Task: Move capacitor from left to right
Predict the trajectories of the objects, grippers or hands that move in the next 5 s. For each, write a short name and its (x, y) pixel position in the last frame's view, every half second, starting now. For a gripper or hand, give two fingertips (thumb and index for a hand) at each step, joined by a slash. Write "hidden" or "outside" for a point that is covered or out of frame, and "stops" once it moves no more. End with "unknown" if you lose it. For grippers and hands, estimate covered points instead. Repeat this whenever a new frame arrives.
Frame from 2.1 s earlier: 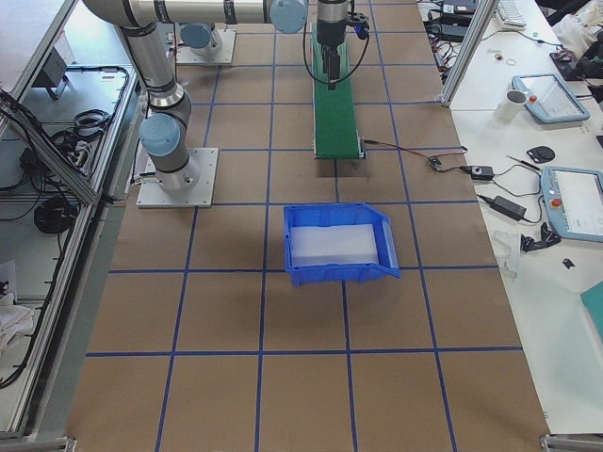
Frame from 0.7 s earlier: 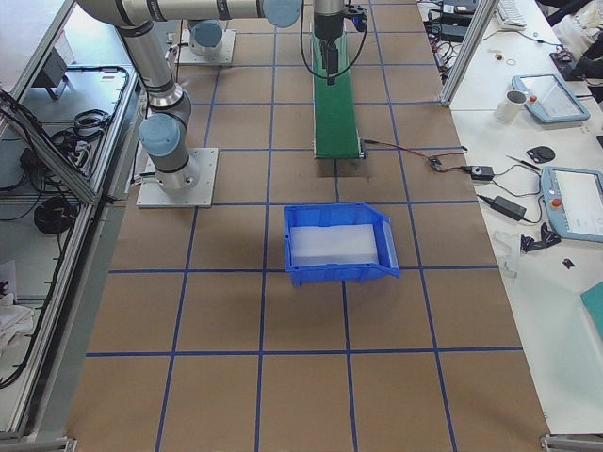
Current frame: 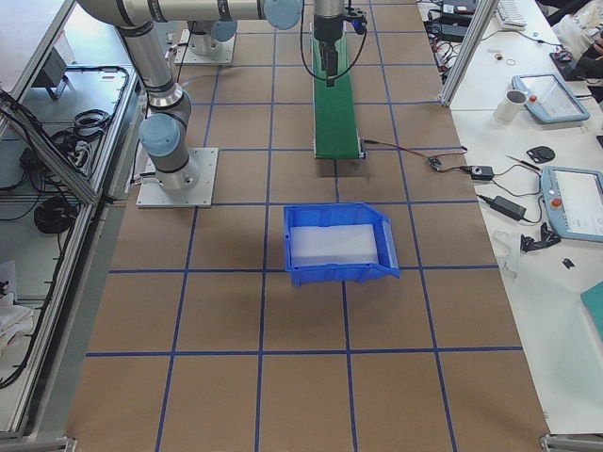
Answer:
robot's left gripper: outside outside outside outside outside outside/(288, 2) outside/(286, 2) outside outside outside outside
robot's right gripper: (326, 72)/(331, 87) (326, 73)/(330, 87) (325, 73)/(329, 88) (325, 72)/(330, 87) (325, 71)/(330, 86) (325, 71)/(330, 86) (333, 67)/(337, 83) (342, 74)/(346, 94) (345, 88)/(347, 108) (341, 96)/(342, 116) (341, 99)/(341, 119)

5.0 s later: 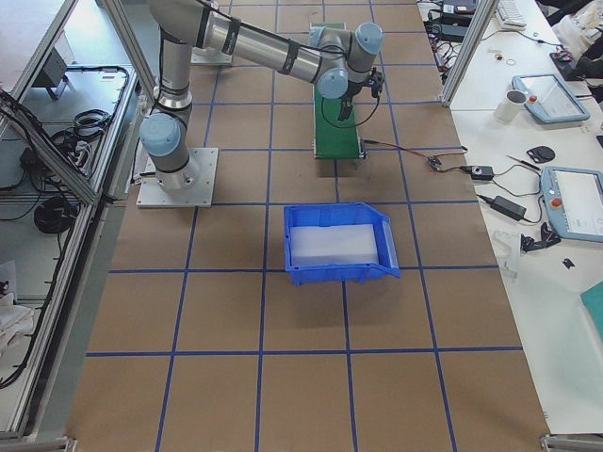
human hand: outside outside outside outside outside (544, 211)/(535, 214) (527, 200)/(519, 202) (499, 181)/(492, 182) (481, 169)/(475, 169) stops
robot's left gripper: outside outside/(310, 3) (312, 3)/(312, 7) (321, 14)/(321, 17) (324, 23)/(324, 26) (324, 25)/(324, 28) (324, 27)/(324, 30) (324, 28)/(324, 31) (323, 29)/(323, 32) (323, 30)/(323, 33) (323, 24)/(323, 32)
robot's right gripper: (341, 100)/(340, 120) (339, 103)/(339, 123) (339, 104)/(338, 123) (339, 102)/(338, 122) (339, 101)/(338, 121) (337, 90)/(336, 110) (337, 87)/(336, 107) (336, 84)/(335, 105) stops

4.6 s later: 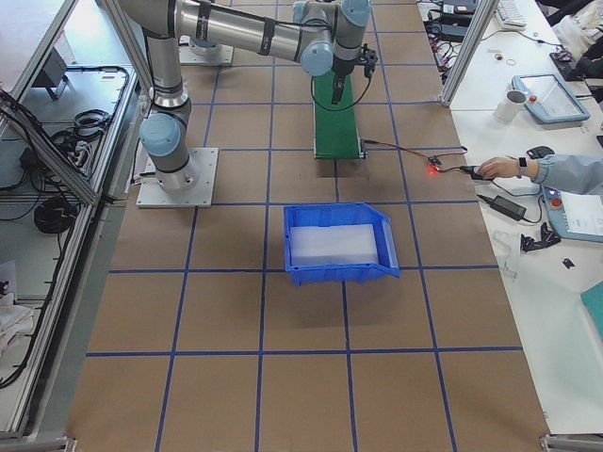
human hand: (481, 170)/(477, 171) (481, 170)/(476, 171) (475, 167)/(471, 172) (467, 165)/(465, 173) (471, 160)/(469, 168) (475, 156)/(474, 163) (475, 157)/(474, 165) (475, 159)/(475, 166) (475, 160)/(475, 168) stops
robot's left gripper: (323, 30)/(323, 33) (323, 24)/(323, 31) (316, 8)/(319, 16) outside stops

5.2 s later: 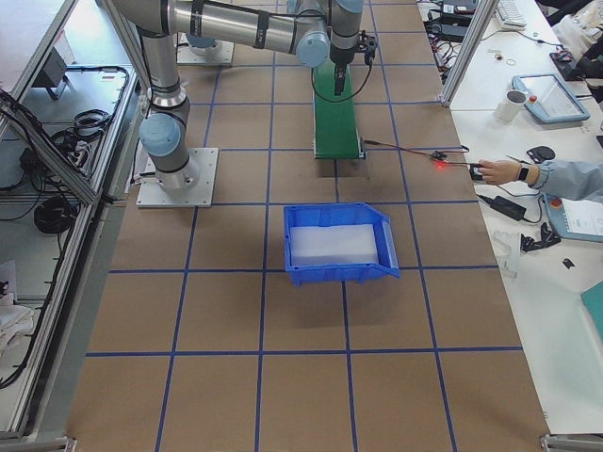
small dark capacitor: hidden hidden hidden hidden hidden hidden hidden (332, 110) (332, 113) (335, 119) (337, 130)
human hand: (480, 162)/(477, 169) (493, 160)/(488, 163) (507, 158)/(499, 158) outside outside outside outside outside outside outside outside
robot's right gripper: (339, 74)/(338, 94) (338, 75)/(336, 95) (336, 75)/(335, 96) (335, 77)/(335, 98) (329, 92)/(329, 113) (321, 93)/(321, 113) (333, 95)/(333, 115) (326, 103)/(325, 123) (324, 102)/(322, 122) (333, 124)/(334, 132) (337, 124)/(338, 130)

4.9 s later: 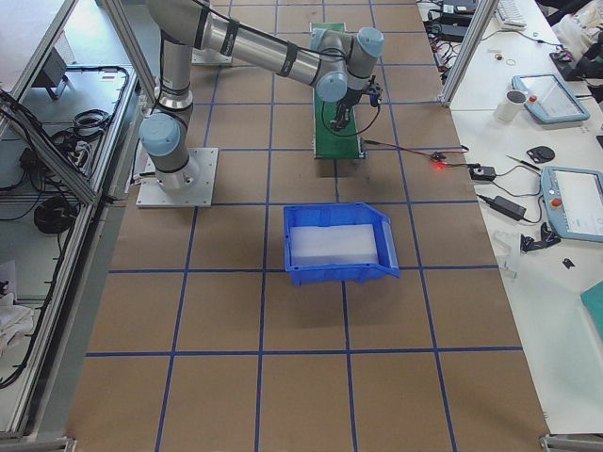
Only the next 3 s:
small dark capacitor: (336, 124) (344, 161) (352, 198) (354, 227) (353, 241) stops
robot's right gripper: (336, 124)/(337, 131) (344, 147)/(346, 154) (349, 195)/(353, 203) (355, 229)/(359, 238) (349, 237)/(352, 246) (346, 199)/(355, 222) (353, 126)/(359, 145)

